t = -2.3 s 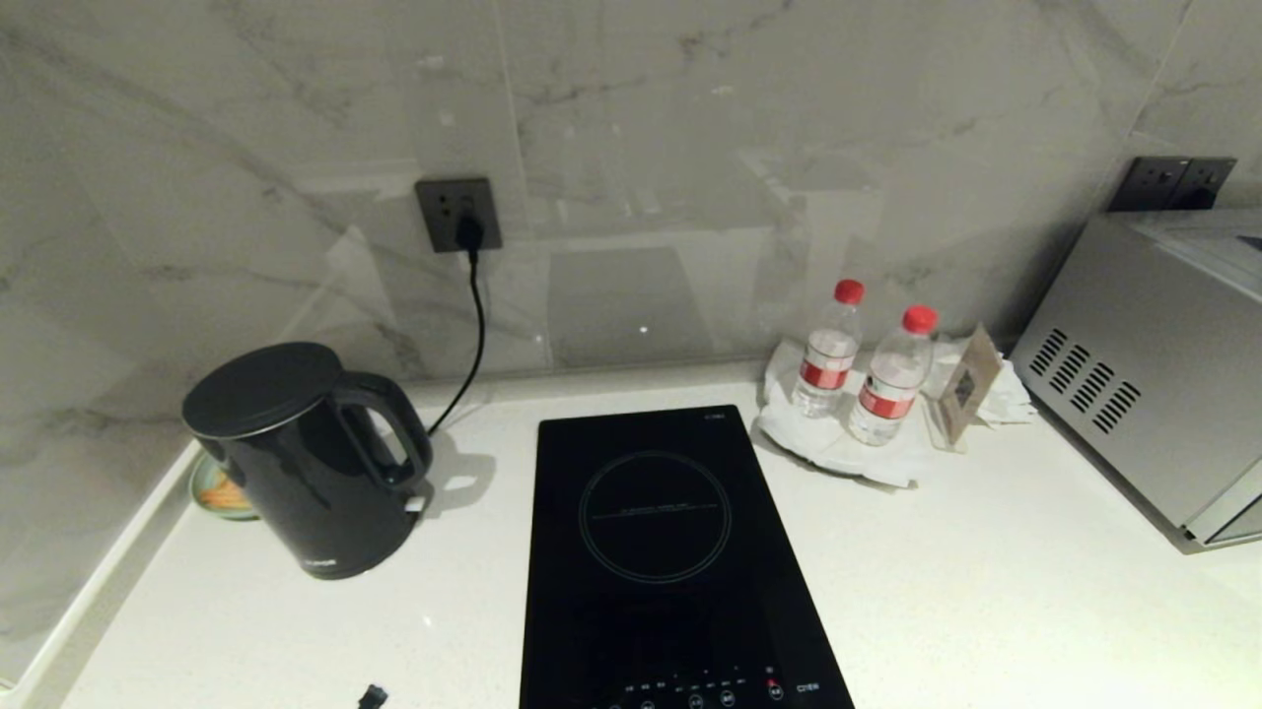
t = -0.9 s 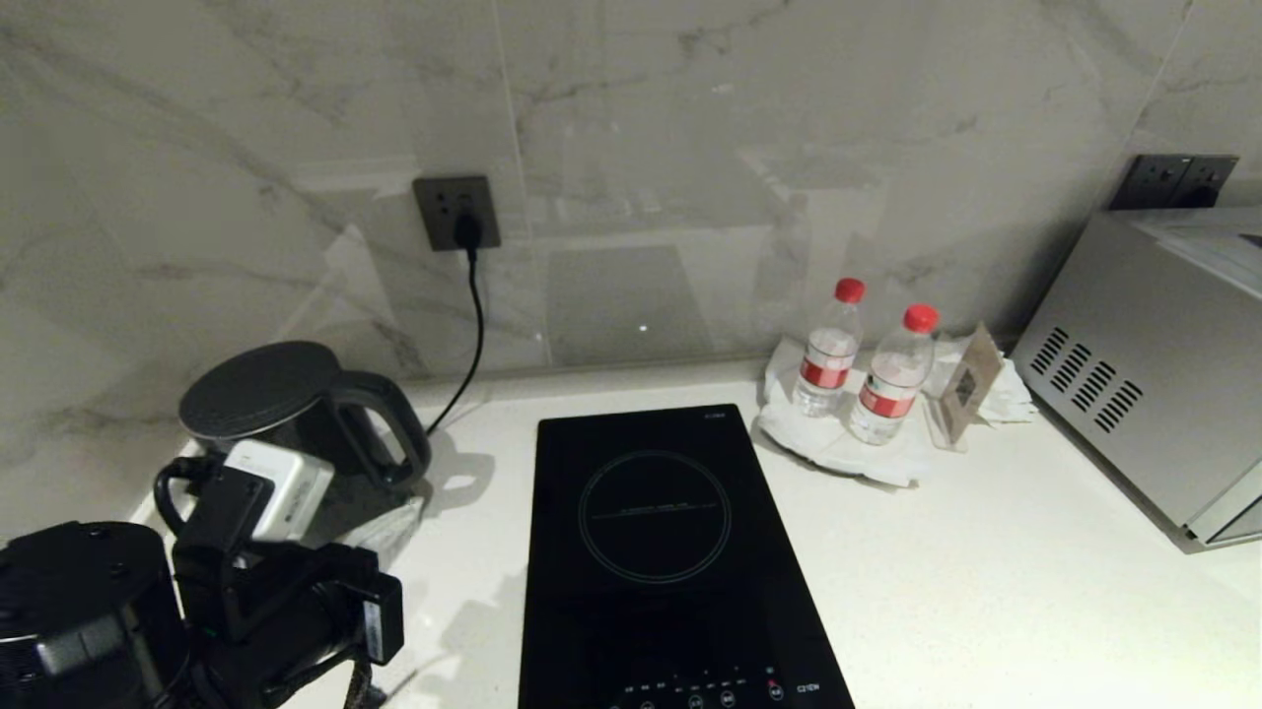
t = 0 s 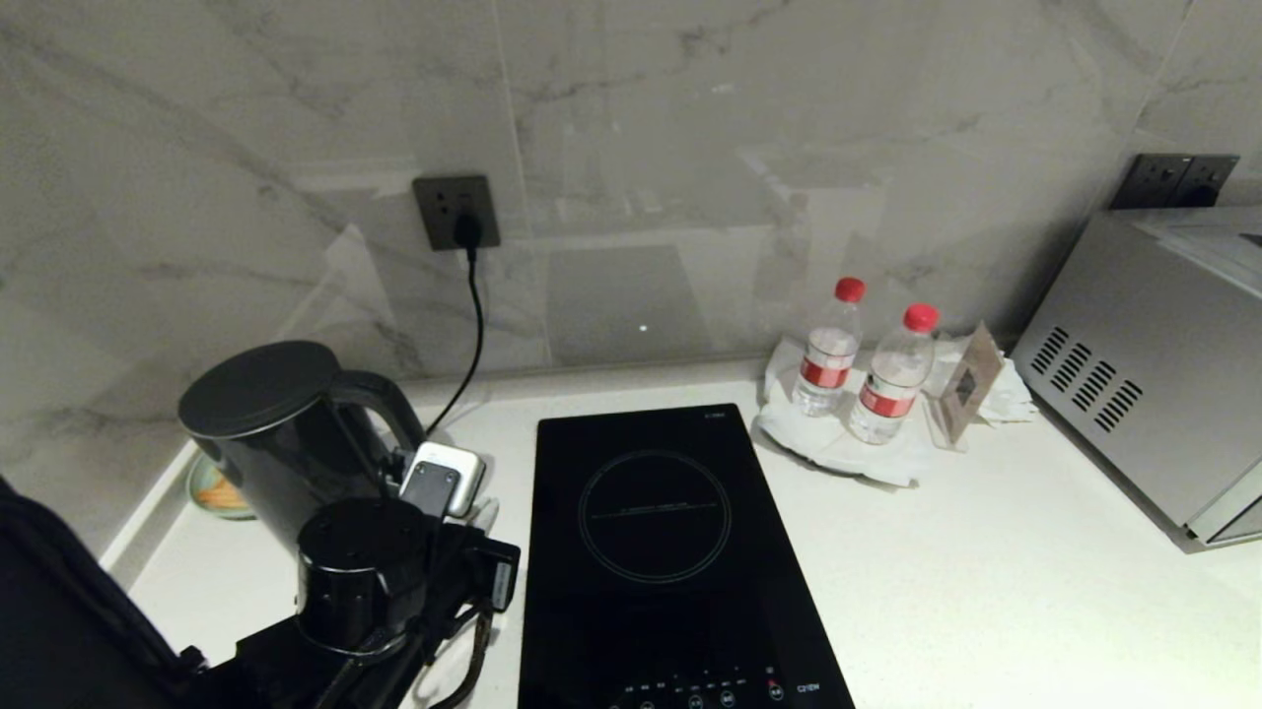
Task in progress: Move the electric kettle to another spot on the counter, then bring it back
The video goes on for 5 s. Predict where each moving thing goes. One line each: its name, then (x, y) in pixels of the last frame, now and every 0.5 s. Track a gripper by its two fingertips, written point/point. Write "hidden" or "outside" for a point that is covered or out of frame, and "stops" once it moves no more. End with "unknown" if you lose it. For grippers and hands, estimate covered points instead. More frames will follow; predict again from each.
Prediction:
robot's left gripper: (490, 491)/(493, 492) (520, 504)/(523, 505) (503, 492)/(525, 496) (468, 491)/(531, 501) (446, 485)/(523, 493) (431, 487)/(514, 494) (424, 485)/(508, 491) (417, 484)/(502, 489) (420, 493)/(504, 499) (420, 495)/(504, 500) (422, 517)/(509, 525)

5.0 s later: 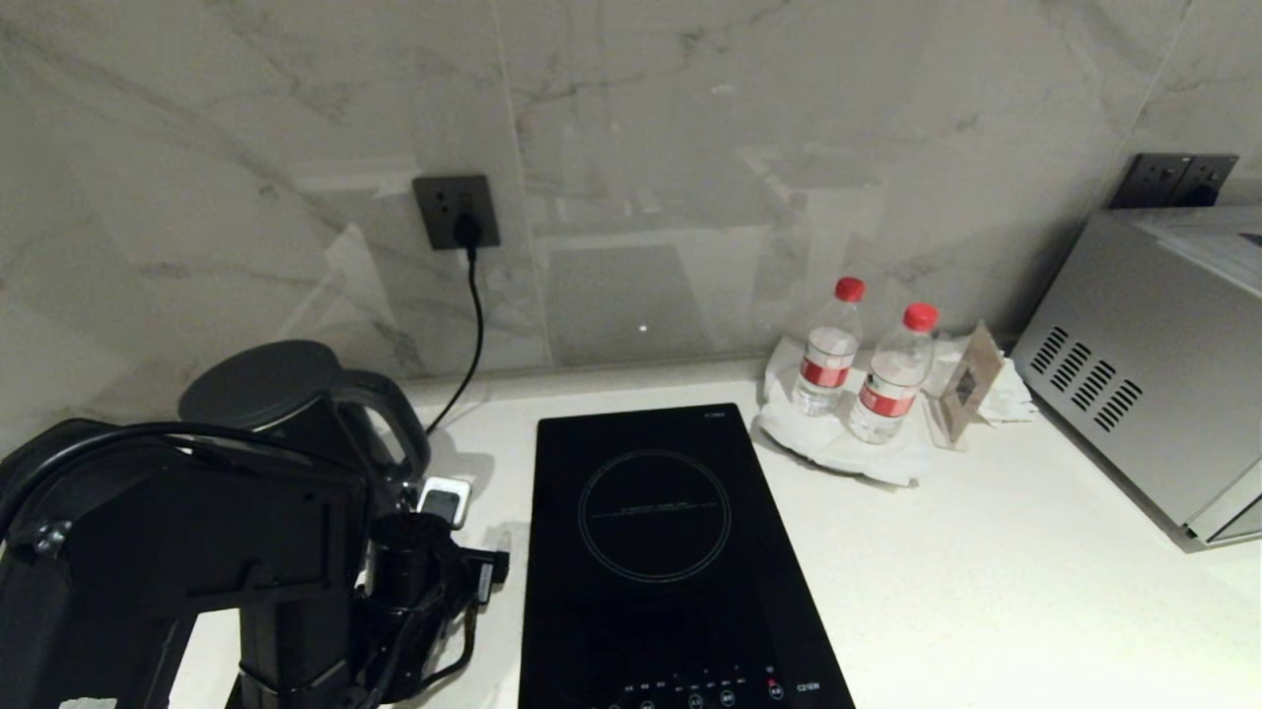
robot's left gripper: (422, 517)/(509, 525) (430, 523)/(515, 531) (434, 510)/(517, 515) (426, 507)/(509, 510) (423, 503)/(505, 506) (422, 500)/(505, 502) (417, 523)/(502, 526) (404, 520)/(496, 523) (390, 485)/(489, 487) (402, 443)/(500, 441) (402, 420)/(496, 415)

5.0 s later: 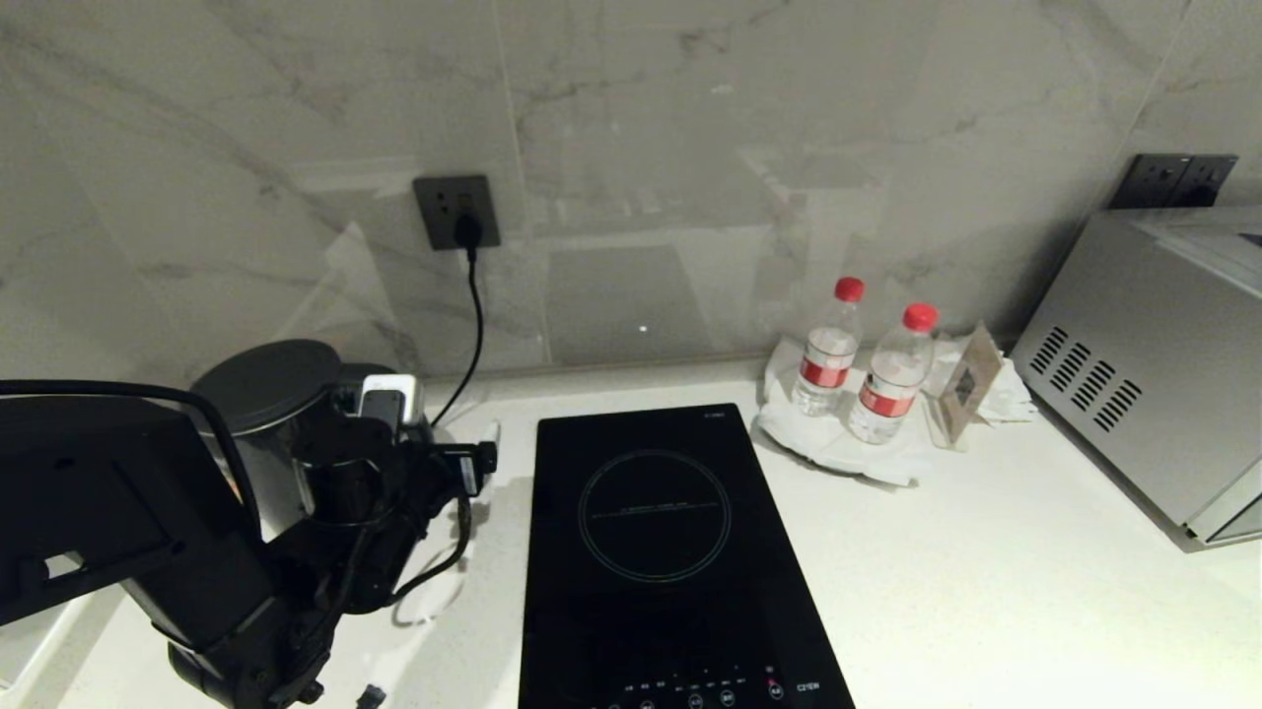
black electric kettle: (310, 459) (310, 459) (310, 459) (310, 459) (310, 459) (310, 459) (312, 456) (309, 446) (302, 430) (283, 429) (249, 451)
robot's left gripper: (402, 420)/(496, 415) (394, 412)/(487, 404) (392, 398)/(486, 388) (385, 387)/(479, 376) (381, 386)/(474, 374) (384, 386)/(469, 375) (413, 386)/(436, 383) (409, 373)/(430, 370) (396, 347)/(418, 344) (384, 341)/(407, 338) (350, 370)/(376, 367)

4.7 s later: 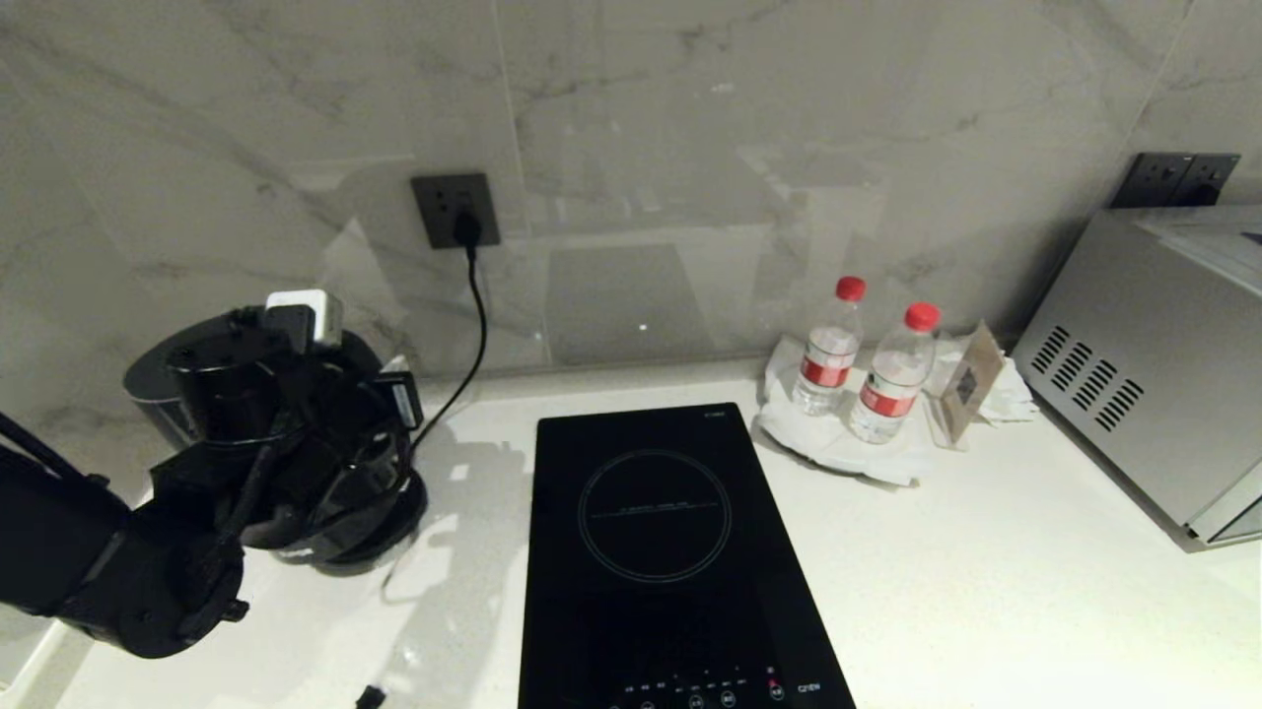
black electric kettle: (268, 437) (232, 463) (211, 479) (195, 513) (155, 555) (121, 581) (104, 588) (87, 602) (68, 613) (60, 614) (58, 614)
robot's left gripper: (373, 353)/(397, 350) (337, 363)/(363, 361) (328, 372)/(355, 370) (320, 401)/(347, 399) (270, 450)/(301, 449) (222, 472)/(255, 470) (216, 474)/(250, 472) (204, 482)/(238, 480) (159, 515)/(195, 512) (141, 511)/(178, 507) (132, 511)/(170, 507)

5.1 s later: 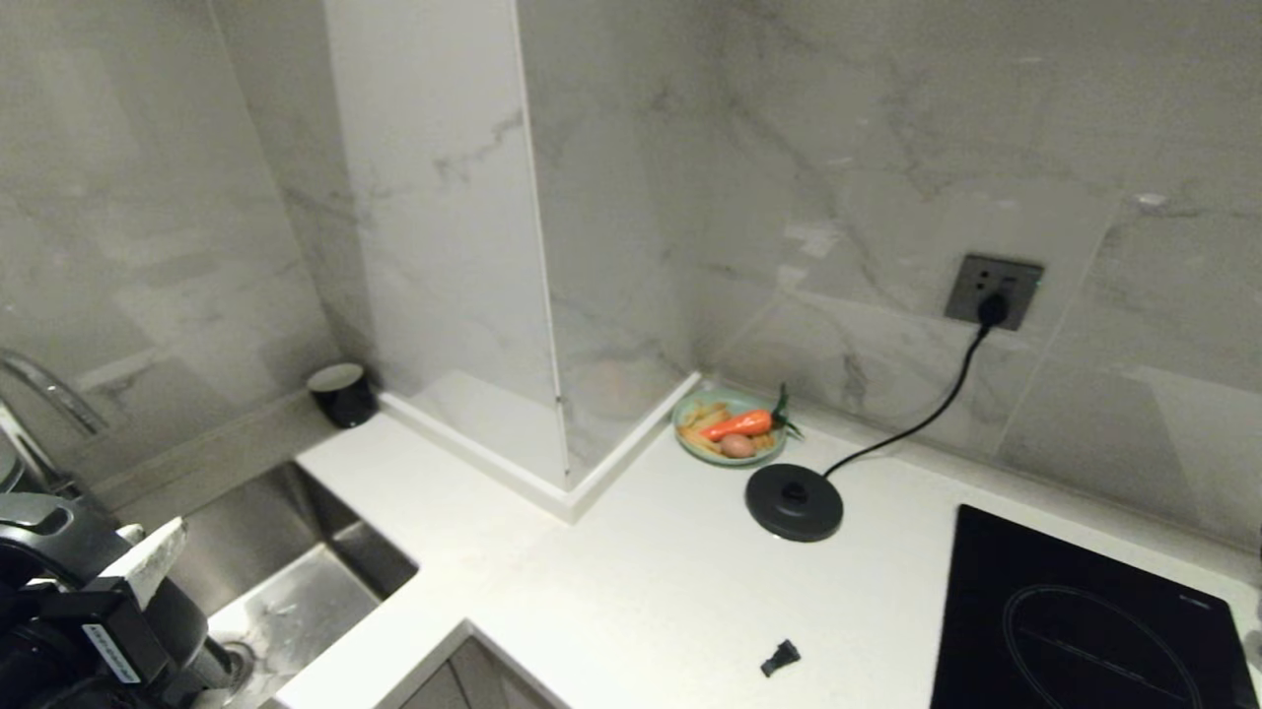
black electric kettle: (57, 614) (58, 615) (90, 598) (149, 560) (168, 537) (188, 514) (185, 521) (181, 531) stops
robot's left gripper: (132, 512)/(170, 508) (131, 513)/(169, 509) (169, 506)/(204, 503) (231, 450)/(261, 448) (240, 418)/(266, 415) (273, 421)/(297, 419) (284, 445)/(306, 442) (273, 469)/(295, 466) (281, 491)/(301, 489) (264, 495)/(318, 488) (248, 509)/(327, 498)

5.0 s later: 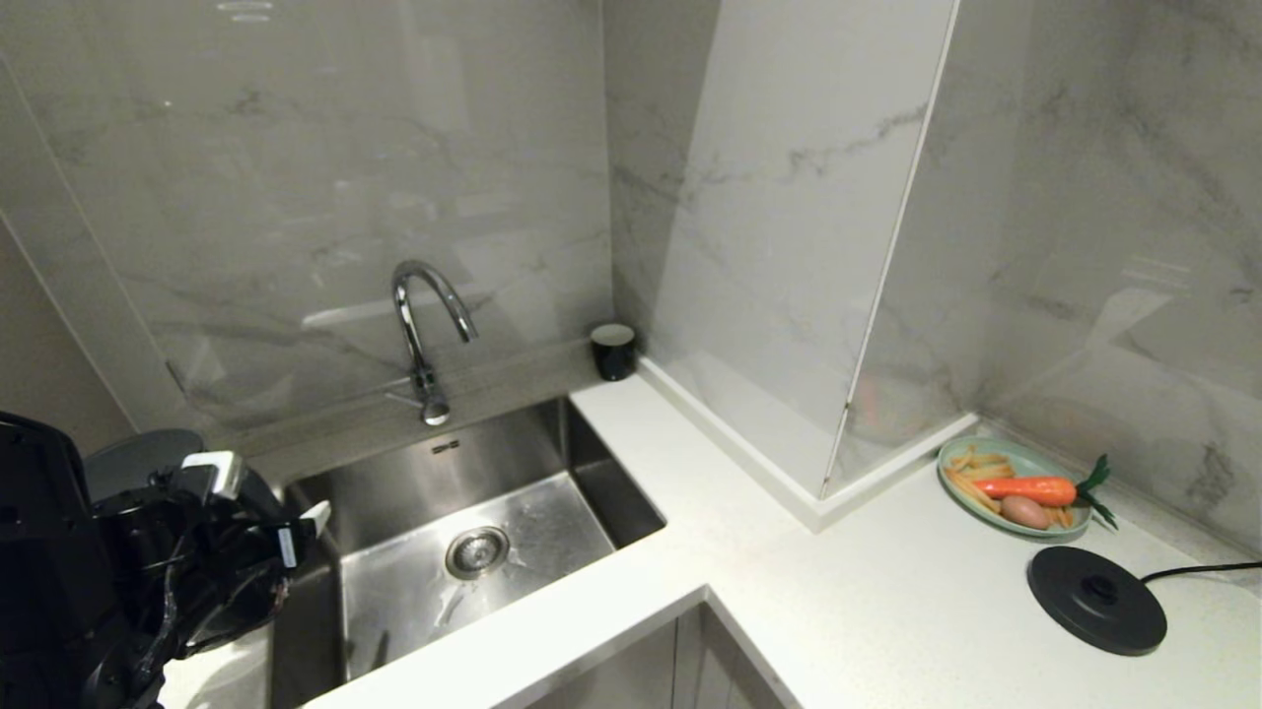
robot's left gripper: (248, 509)/(327, 498) (238, 528)/(329, 515) (225, 551)/(323, 536) (192, 537)/(302, 520) (125, 493)/(253, 476) outside/(155, 453) outside/(13, 546) outside outside outside outside

